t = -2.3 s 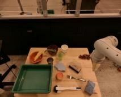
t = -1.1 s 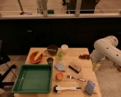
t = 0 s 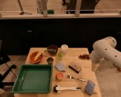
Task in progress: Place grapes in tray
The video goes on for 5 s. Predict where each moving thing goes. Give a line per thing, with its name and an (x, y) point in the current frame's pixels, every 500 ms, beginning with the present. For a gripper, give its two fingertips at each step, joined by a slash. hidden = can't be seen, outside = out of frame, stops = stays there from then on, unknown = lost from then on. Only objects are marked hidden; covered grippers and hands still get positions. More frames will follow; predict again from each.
robot's right gripper: (93, 71)/(89, 57) (88, 67)/(84, 54) (86, 63)/(83, 51) (86, 60)/(83, 48) (86, 60)/(83, 48) (87, 59)/(84, 48) (90, 58)/(86, 48) (88, 57)/(86, 47) (88, 59)/(86, 49) (89, 59)/(87, 50) (90, 61)/(88, 52)

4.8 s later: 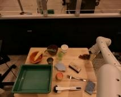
bunch of dark red grapes: (85, 57) (85, 57) (85, 57) (84, 56) (83, 56) (82, 55) (80, 54) (78, 53) (76, 52) (75, 52) (75, 52)
robot's right gripper: (90, 60)/(88, 51) (89, 61)/(87, 53) (87, 59)/(86, 55) (86, 57)/(86, 56) (85, 55)/(85, 55) (84, 54)/(84, 53) (81, 52)/(81, 51) (78, 51)/(78, 51) (76, 51)/(76, 50) stops

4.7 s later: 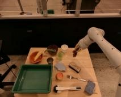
bunch of dark red grapes: (75, 52) (74, 52) (69, 52) (60, 55) (51, 60) (50, 60) (50, 61) (45, 68) (42, 73) (41, 75) (41, 76)
robot's right gripper: (76, 51)/(75, 50) (76, 51)/(75, 50) (70, 50)/(69, 49) (59, 52)/(59, 51) (51, 58)/(51, 58) (50, 59)/(49, 59) (49, 60)/(49, 60) (43, 66)/(42, 66) (42, 71)/(41, 71) (41, 74)/(40, 74) (45, 75)/(36, 73)

